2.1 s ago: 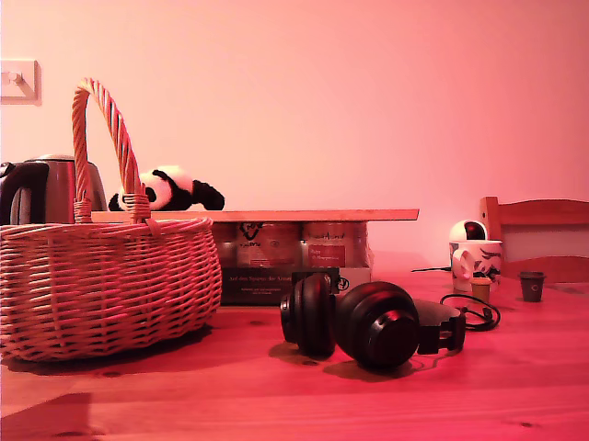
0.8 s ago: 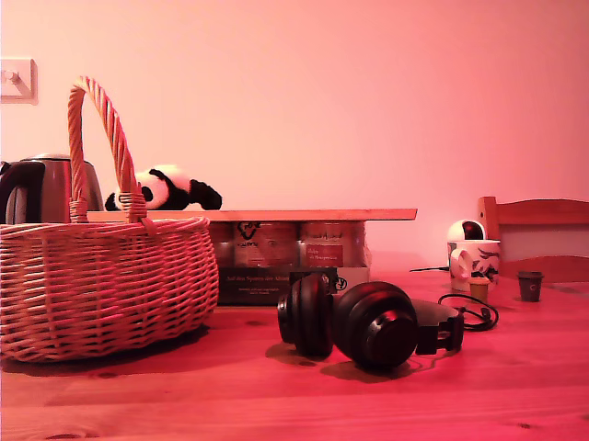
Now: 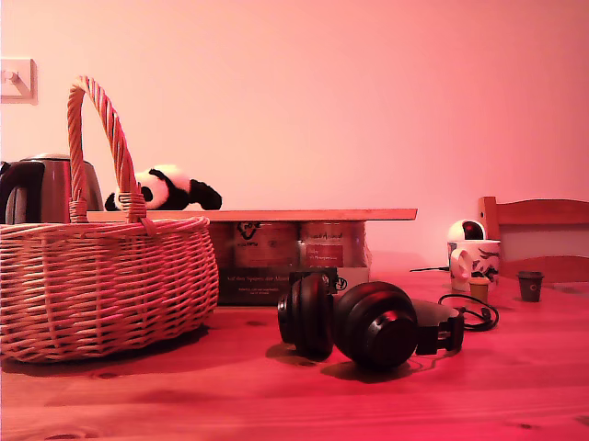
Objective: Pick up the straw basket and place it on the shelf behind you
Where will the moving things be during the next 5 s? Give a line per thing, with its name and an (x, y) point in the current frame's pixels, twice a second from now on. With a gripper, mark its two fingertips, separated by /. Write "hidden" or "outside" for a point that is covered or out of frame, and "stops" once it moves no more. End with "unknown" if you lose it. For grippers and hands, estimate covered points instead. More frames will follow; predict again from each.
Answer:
straw basket: (104, 268) (104, 268) (104, 268) (105, 256) (107, 243) (123, 217) (154, 138) (198, 85) (243, 81) (267, 99) (271, 126)
black robot gripper: outside (74, 26)/(53, 60) (118, 74)/(87, 131) (122, 69)/(100, 109) (127, 64)/(113, 86) (143, 42)/(136, 49) outside outside outside (289, 0)/(285, 0) (293, 15)/(289, 19)

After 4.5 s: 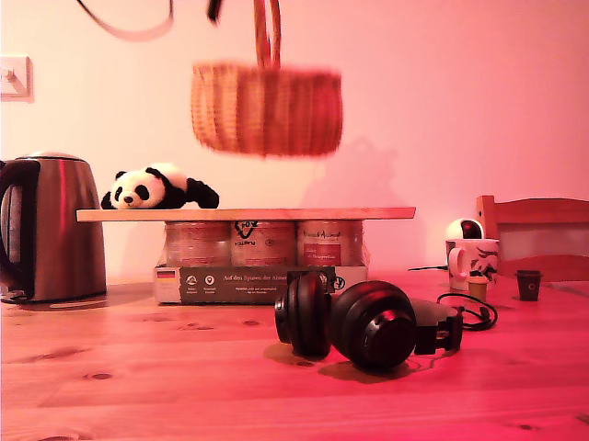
straw basket: (267, 99) (271, 126) (276, 152) stops
black robot gripper: (289, 0)/(285, 0) (293, 15)/(289, 19) (297, 29)/(294, 38) (298, 28)/(295, 37) (295, 31)/(292, 40) (288, 32)/(279, 48) (290, 26)/(273, 51) outside outside outside outside

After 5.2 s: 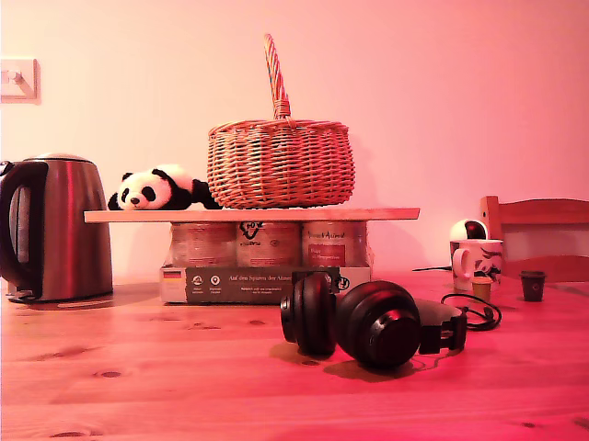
black robot gripper: outside outside outside outside outside outside outside outside (92, 0)/(67, 19) (88, 0)/(64, 27) (84, 0)/(60, 36)

